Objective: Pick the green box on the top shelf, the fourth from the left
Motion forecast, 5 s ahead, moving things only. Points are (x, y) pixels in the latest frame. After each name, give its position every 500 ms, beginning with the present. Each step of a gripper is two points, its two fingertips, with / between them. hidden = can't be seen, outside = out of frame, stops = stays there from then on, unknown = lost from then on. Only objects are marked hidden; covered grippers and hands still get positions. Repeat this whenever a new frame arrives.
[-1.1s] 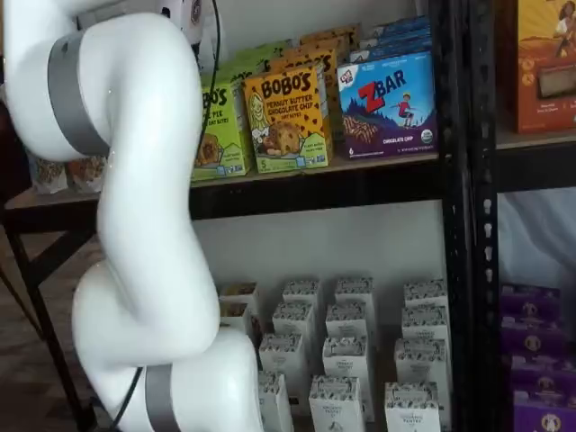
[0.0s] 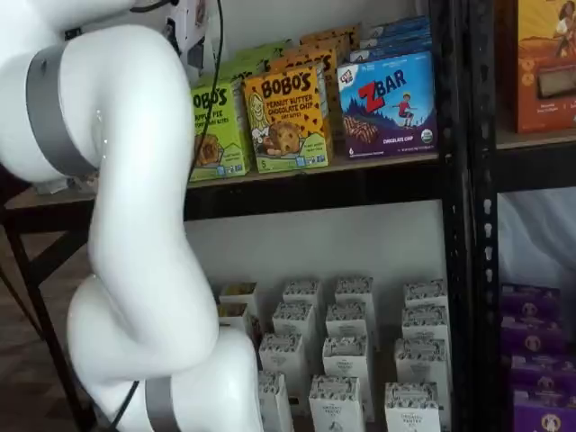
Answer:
white gripper with black fingers: (184, 89)/(196, 92) (190, 88)/(203, 91) (196, 86)/(209, 89) (203, 86)/(215, 90) (210, 94)/(221, 97) (213, 103)/(224, 106) (214, 110)/(225, 112) (215, 115)/(225, 117) (215, 119)/(225, 120) stops

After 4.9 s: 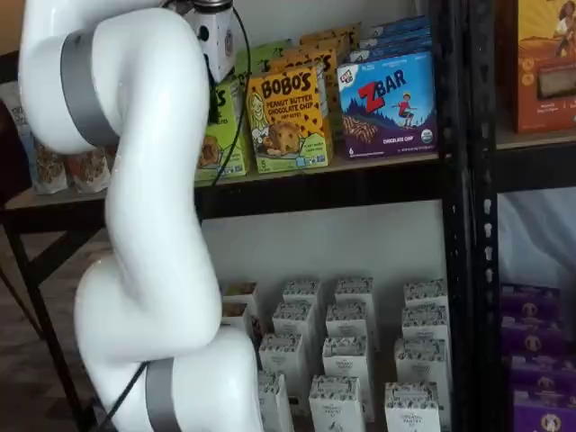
green Bobo's apple pie box: (214, 131) (214, 131) (214, 131) (214, 131) (214, 131) (213, 129) (211, 127) (210, 125) (202, 116) (197, 114) (200, 126)
white gripper with black fingers: (212, 123)/(222, 123) (213, 123)/(222, 123) (214, 123)/(222, 123) (215, 122)/(221, 122) (215, 122)/(221, 122) (214, 121)/(220, 121) (213, 118)/(219, 118) (212, 116)/(218, 116) (203, 105)/(210, 105) (199, 101)/(205, 102) (203, 112)/(209, 112)

